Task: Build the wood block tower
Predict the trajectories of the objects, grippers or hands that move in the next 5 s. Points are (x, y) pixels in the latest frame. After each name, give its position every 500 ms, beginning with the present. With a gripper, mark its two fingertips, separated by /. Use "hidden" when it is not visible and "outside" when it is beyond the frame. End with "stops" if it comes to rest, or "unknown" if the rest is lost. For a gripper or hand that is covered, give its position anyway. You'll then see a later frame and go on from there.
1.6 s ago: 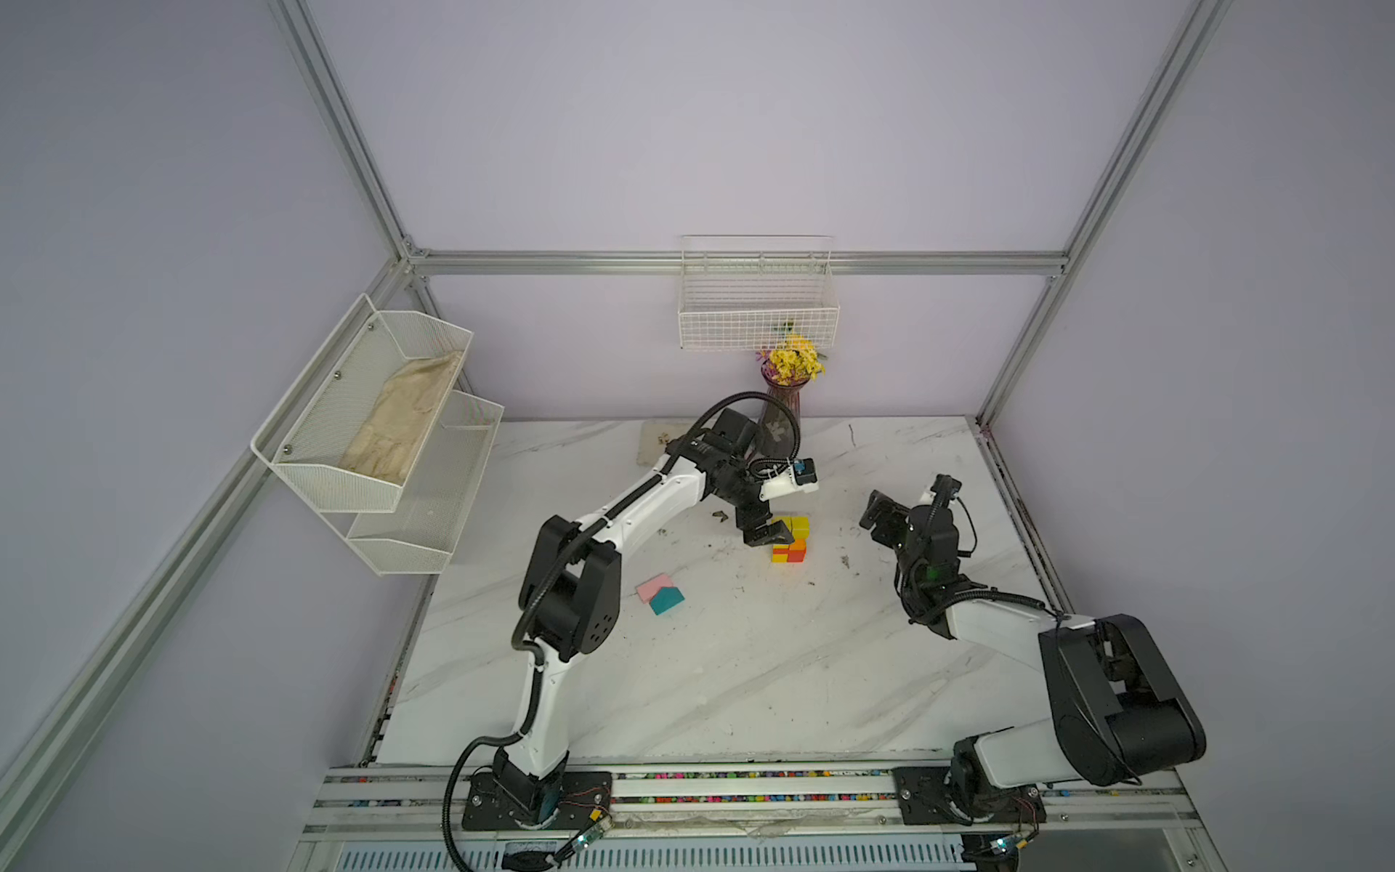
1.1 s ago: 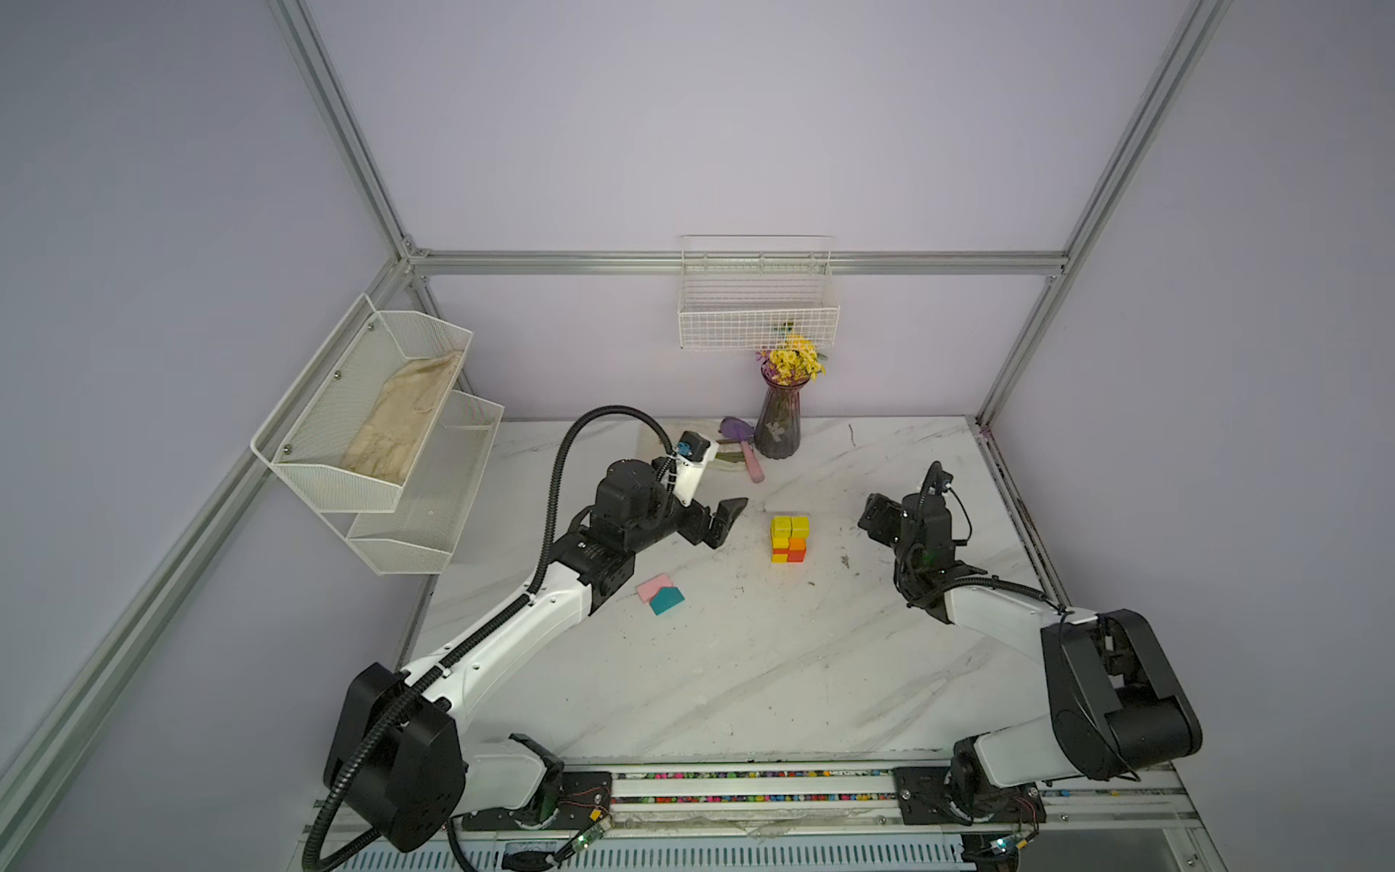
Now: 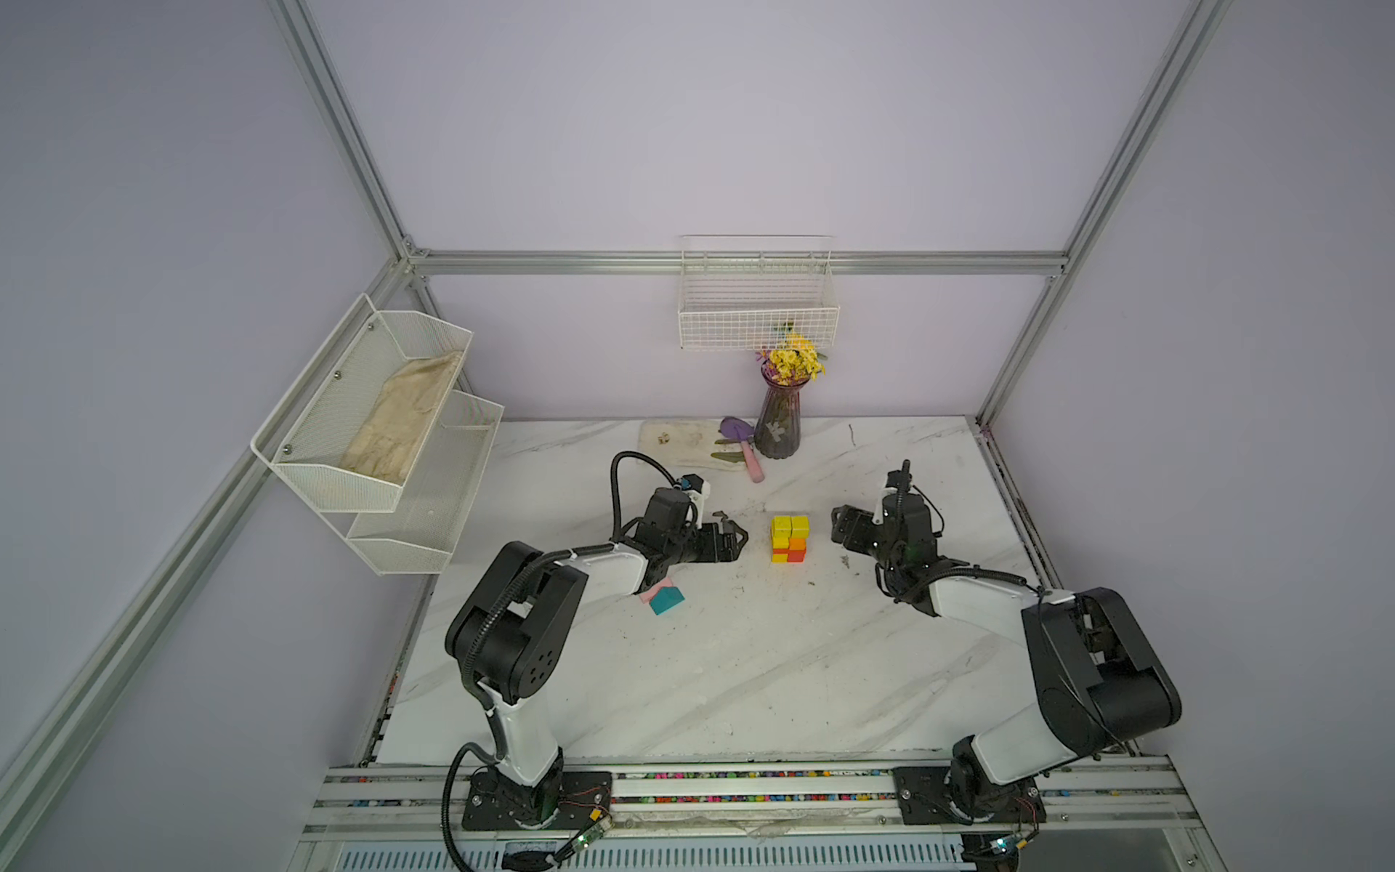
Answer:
robot's left gripper: (707, 537)/(747, 536) (713, 532)/(753, 531) (728, 530)/(768, 529) (727, 528)/(768, 529) (728, 529)/(768, 531) (731, 530)/(771, 532) (733, 530)/(773, 533) (735, 513)/(777, 516) (722, 519)/(766, 522) (723, 529)/(762, 544) (743, 558)/(772, 573)

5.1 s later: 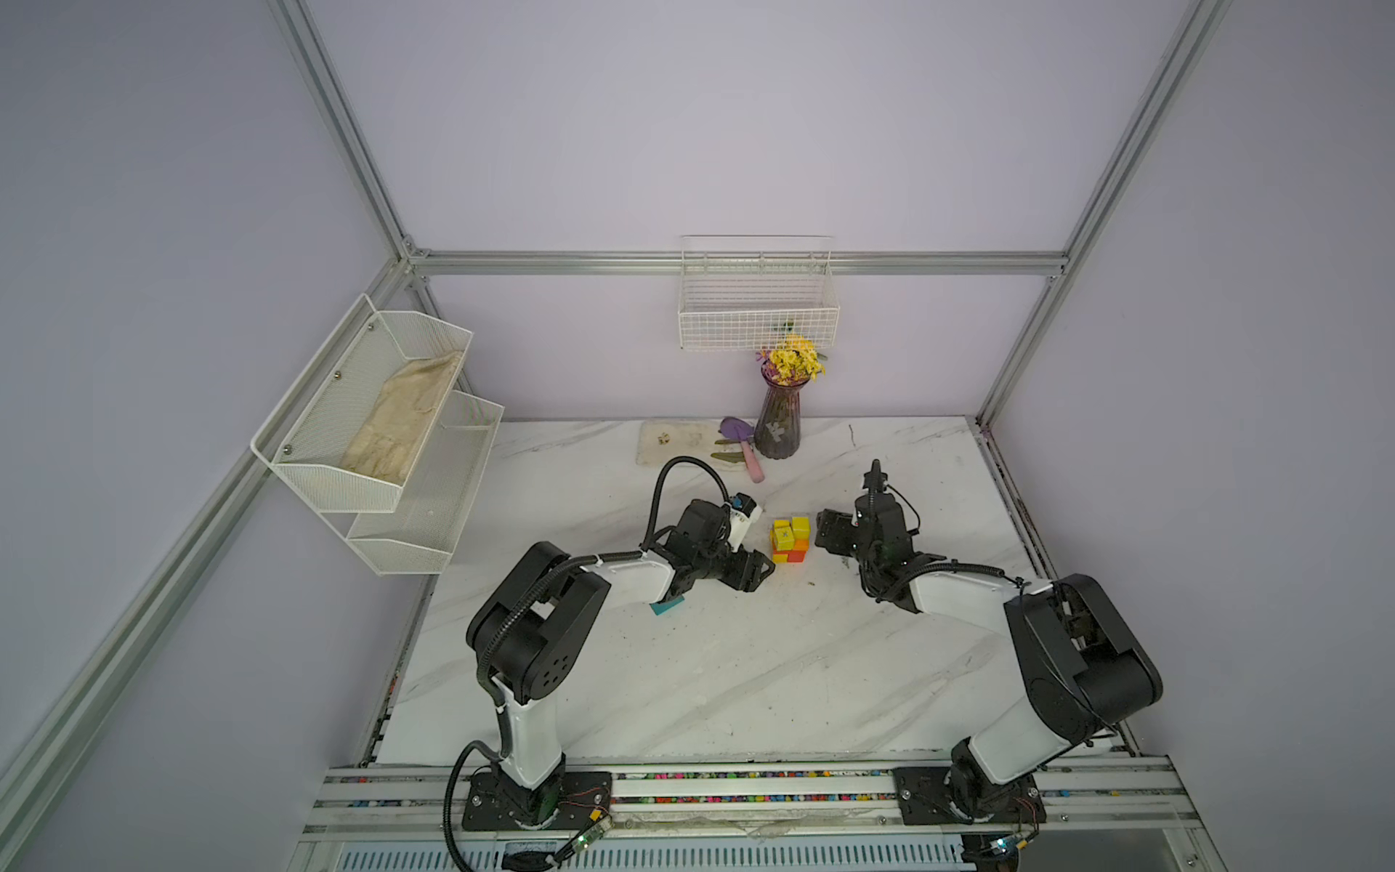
robot's left gripper: (747, 554)/(774, 568) (761, 542)/(782, 553) (767, 534)/(784, 542) (769, 533)/(784, 539) (771, 532)/(784, 537) (773, 526)/(788, 533) (707, 513)/(745, 528) (542, 576)/(595, 564) (515, 588)/(568, 562) stops
robot's right gripper: (819, 516)/(857, 522) (818, 516)/(857, 522) (818, 516)/(857, 522) (817, 517)/(857, 523) (816, 519)/(854, 525) (815, 519)/(854, 525) (821, 495)/(863, 501) (692, 529)/(735, 518) (633, 594)/(678, 574) stops

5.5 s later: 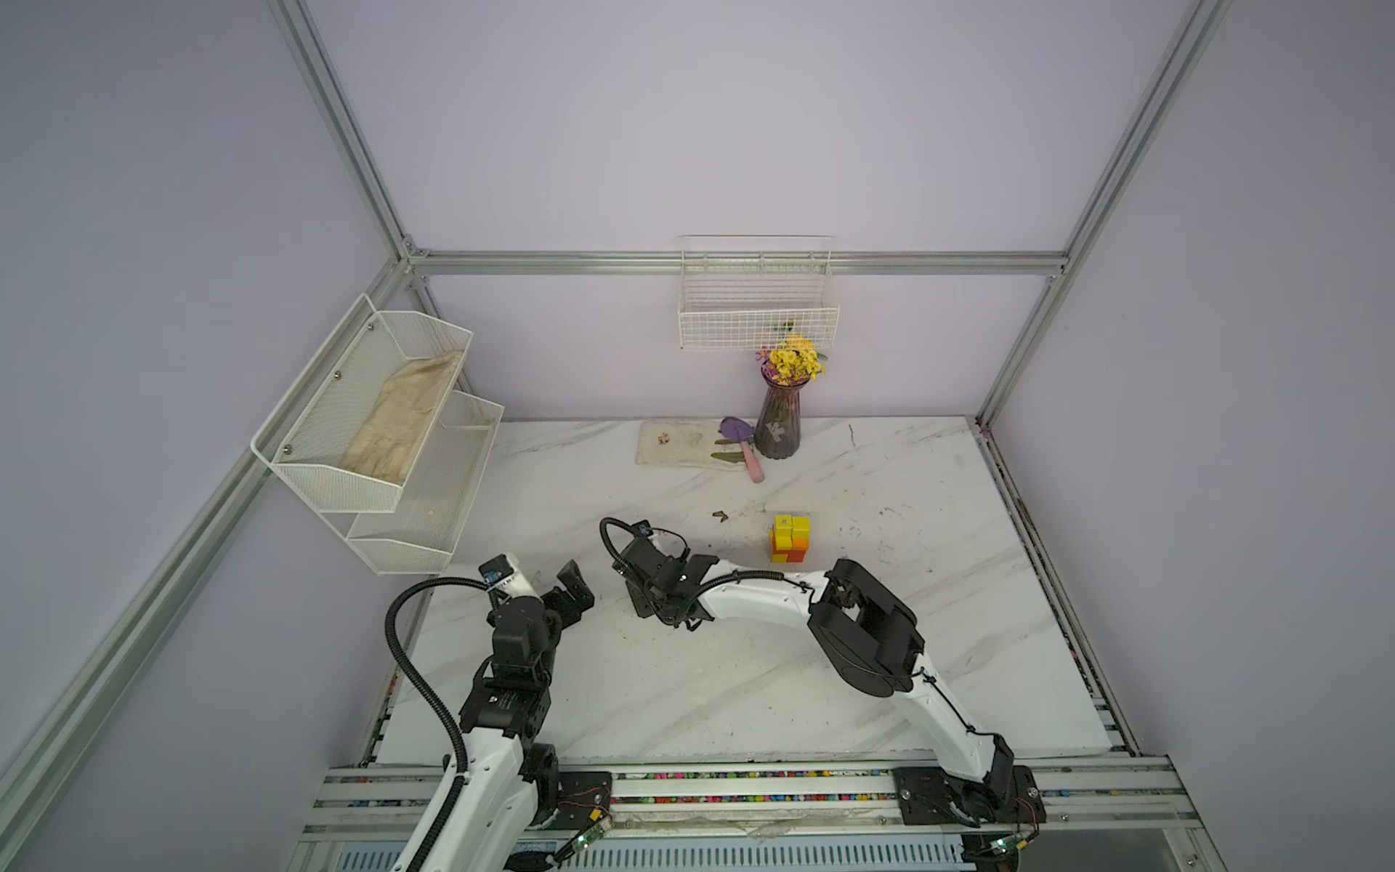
robot's right gripper: (637, 590)/(666, 577) (650, 584)/(680, 572) (677, 549)/(711, 540) (769, 518)/(804, 519) (790, 509)/(824, 513) (762, 506)/(794, 509) (768, 516)/(801, 518) stops

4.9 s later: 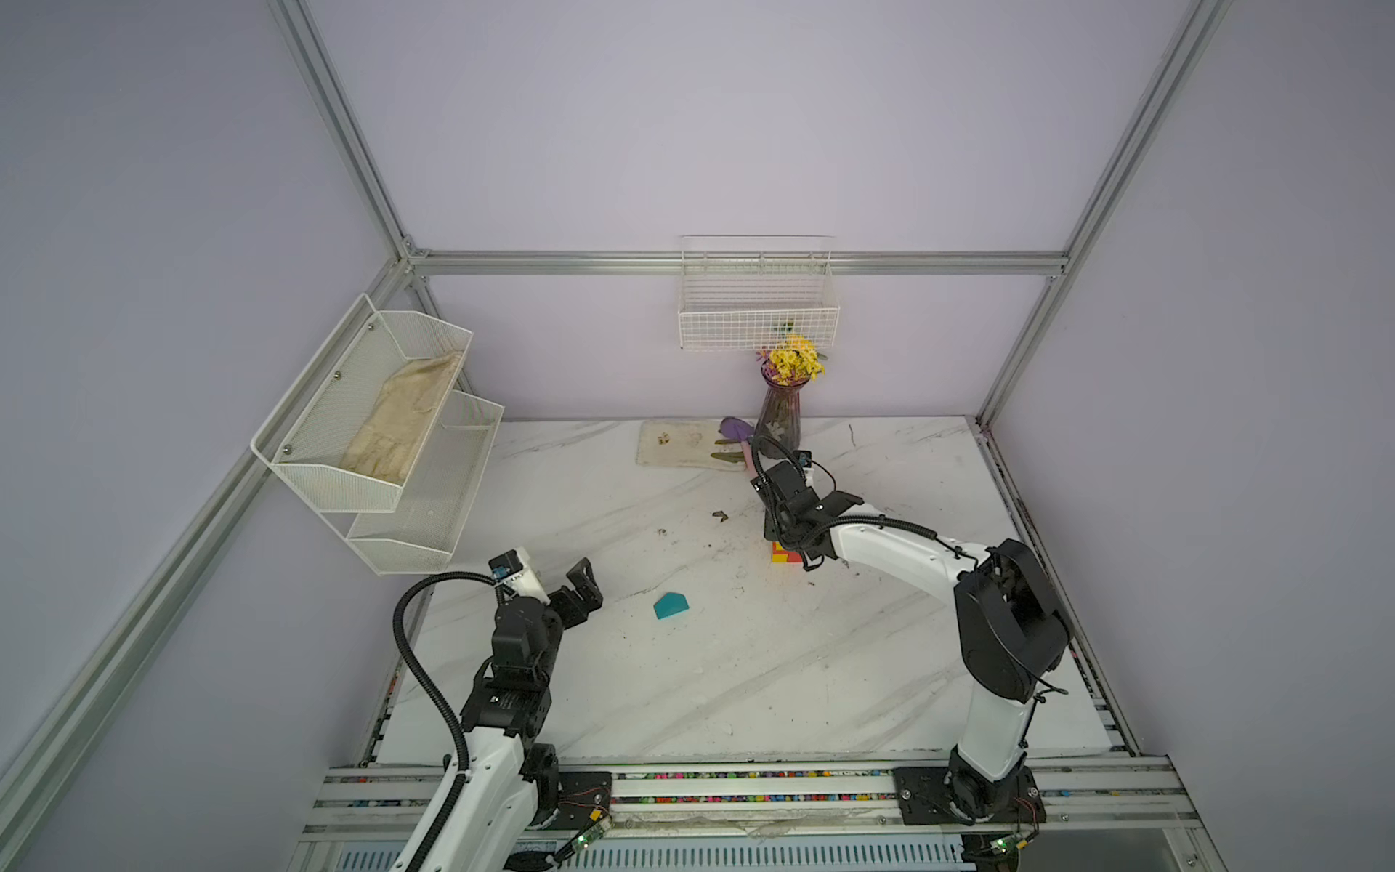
robot's left gripper: (536, 583)/(587, 562) (536, 583)/(587, 562) (536, 583)/(587, 562) (536, 583)/(587, 562) (545, 582)/(593, 565) (615, 603)/(660, 609) (653, 586)/(700, 603) (677, 596)/(716, 616) (679, 597)/(709, 610) (675, 606)/(702, 618) (681, 608)/(697, 616)
robot's right gripper: (776, 515)/(808, 517) (775, 515)/(809, 517) (775, 514)/(810, 516) (773, 504)/(815, 507) (794, 506)/(845, 506) (878, 493)/(930, 512) (898, 502)/(944, 526) stops

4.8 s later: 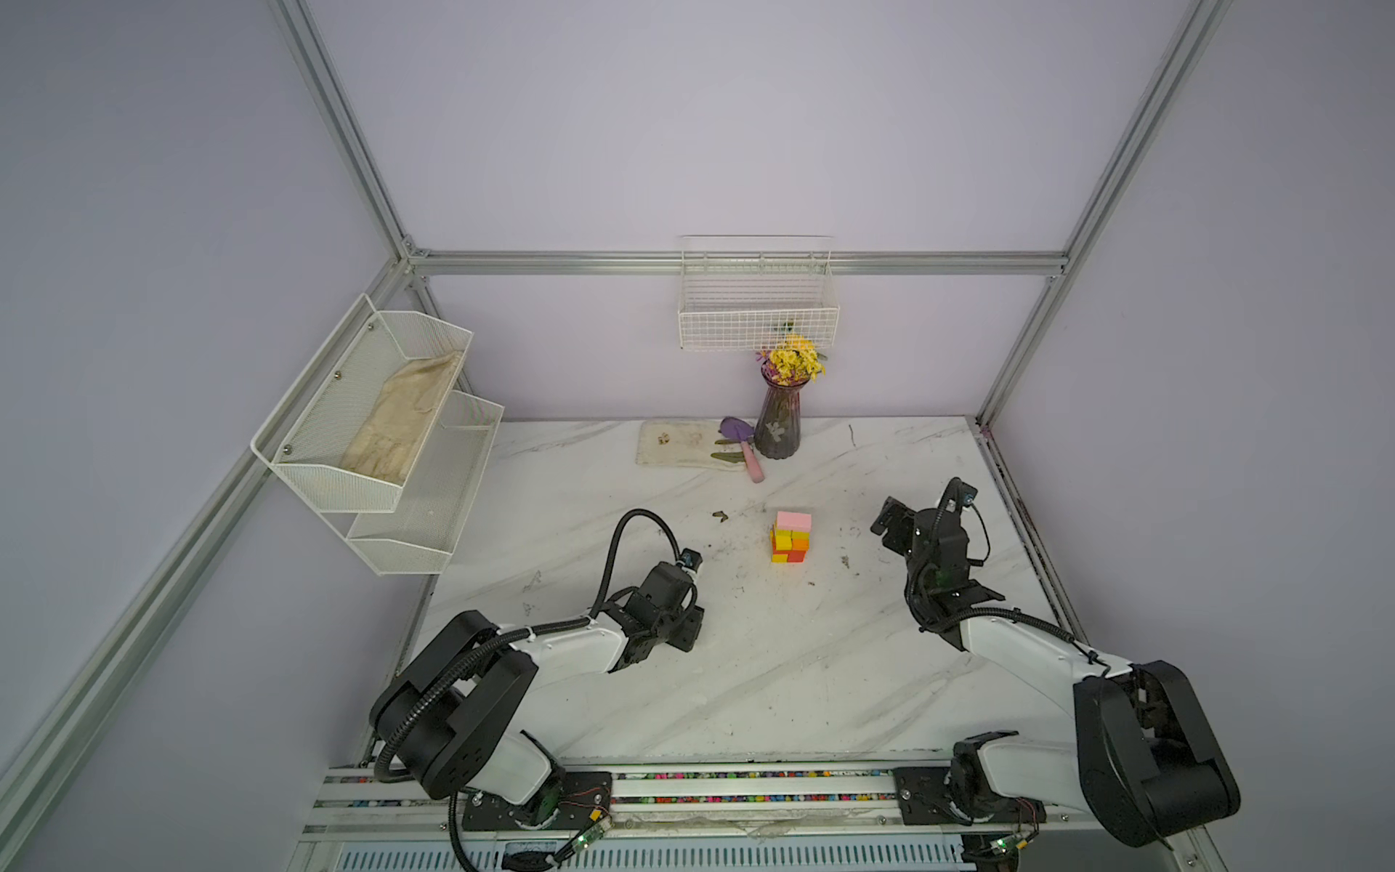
teal roof block: hidden hidden hidden (755, 570) (784, 545) (801, 545) (804, 551) (802, 538) (804, 517) stops
robot's left gripper: (678, 609)/(700, 619) (683, 609)/(697, 615) (703, 574)/(716, 585) (755, 563)/(761, 583) (788, 540)/(791, 558) (807, 531)/(810, 547) (810, 550)/(812, 565) (810, 534)/(812, 550) (813, 507)/(815, 522) (807, 510)/(808, 525) (801, 509)/(802, 524)

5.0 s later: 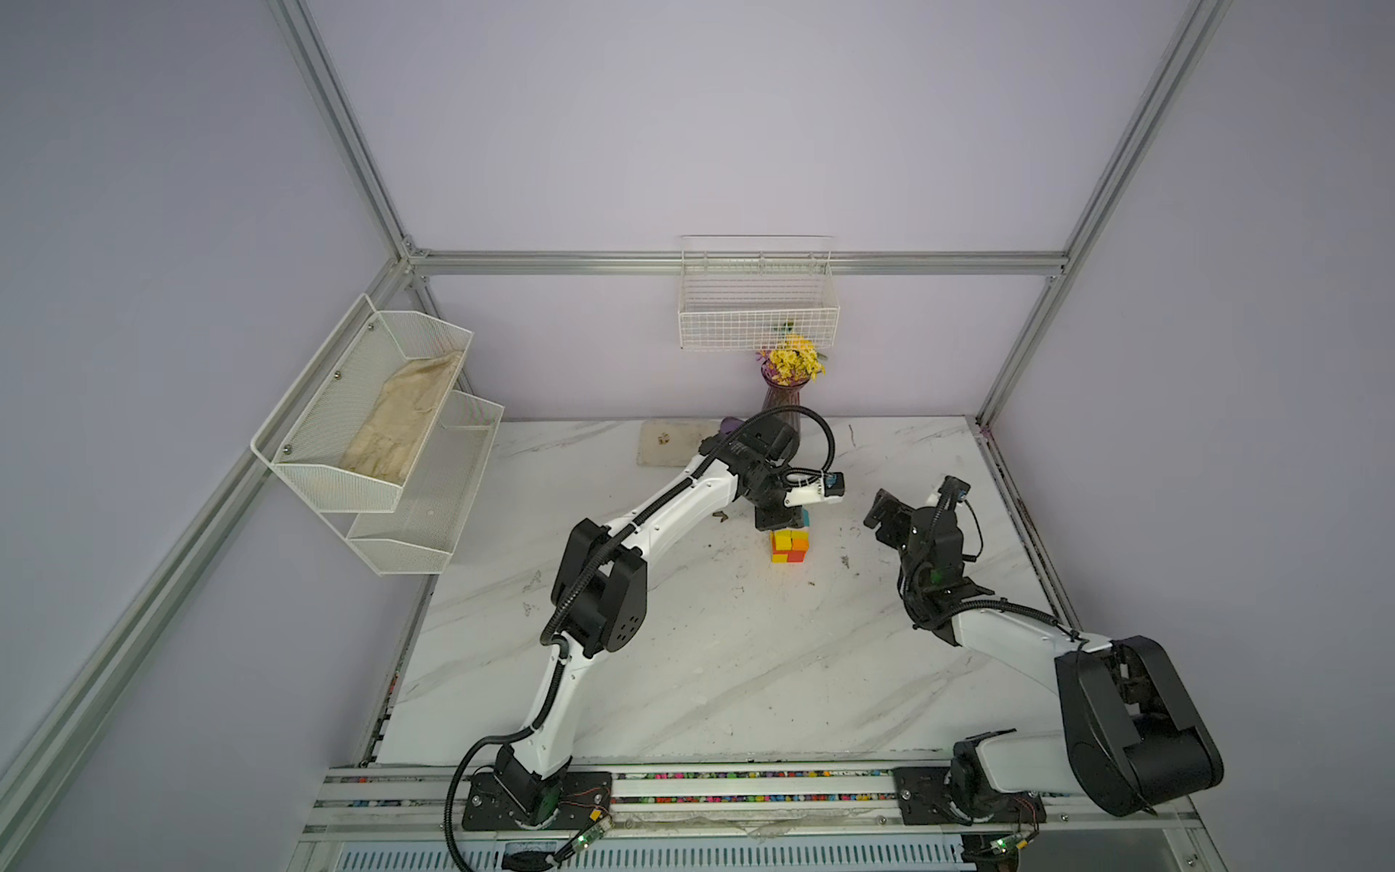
robot's left gripper: (801, 509)/(802, 524) (799, 508)/(800, 523) (802, 509)/(802, 524) (800, 507)/(800, 522) (800, 509)/(801, 524) (800, 506)/(801, 526) (801, 486)/(804, 535) (700, 437)/(738, 485) (536, 512)/(594, 513) (526, 534)/(582, 529) (526, 561)/(580, 555)
robot's right gripper: (880, 492)/(925, 513) (879, 494)/(923, 514) (879, 493)/(923, 513) (879, 493)/(923, 513) (879, 493)/(923, 513) (879, 493)/(923, 513) (879, 493)/(923, 513) (882, 492)/(927, 513) (925, 501)/(970, 529) (920, 506)/(972, 528) (900, 509)/(955, 519)

